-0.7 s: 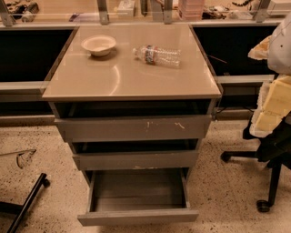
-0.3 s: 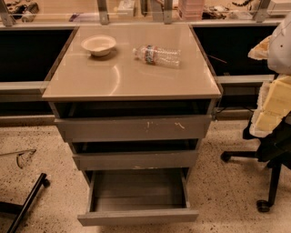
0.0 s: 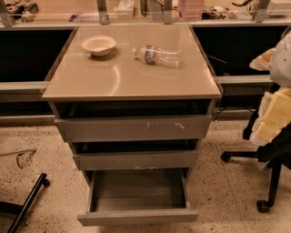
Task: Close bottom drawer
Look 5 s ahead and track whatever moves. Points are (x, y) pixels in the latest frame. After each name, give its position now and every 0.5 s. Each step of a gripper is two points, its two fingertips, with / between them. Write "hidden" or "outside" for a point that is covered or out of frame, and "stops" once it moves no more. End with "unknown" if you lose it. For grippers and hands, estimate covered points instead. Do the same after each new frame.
robot gripper with yellow fingers: (251, 66)/(256, 142) (247, 101)/(249, 170) (242, 121)/(243, 186) (235, 142)/(236, 204) (230, 161)/(233, 220) (225, 170)/(230, 229) (211, 187)/(221, 231) (196, 196)/(213, 231) (189, 200)/(208, 231) (182, 203)/(200, 231) (172, 207)/(188, 231)

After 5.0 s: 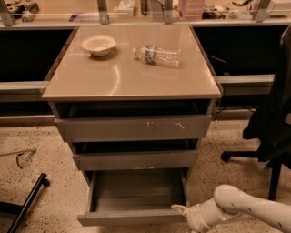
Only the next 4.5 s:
gray drawer: (138, 197) (138, 197) (138, 197) (138, 197) (138, 197) (138, 192) (138, 179) (138, 178) (138, 174) (138, 170)
robot gripper with yellow fingers: (172, 207)/(188, 231) (169, 208)/(185, 231) (168, 214)/(184, 231) (167, 222)/(183, 231) (166, 221)/(182, 231) (167, 214)/(180, 231) (167, 203)/(179, 231) (161, 197)/(172, 231) (156, 190)/(163, 227) (153, 185)/(159, 222)

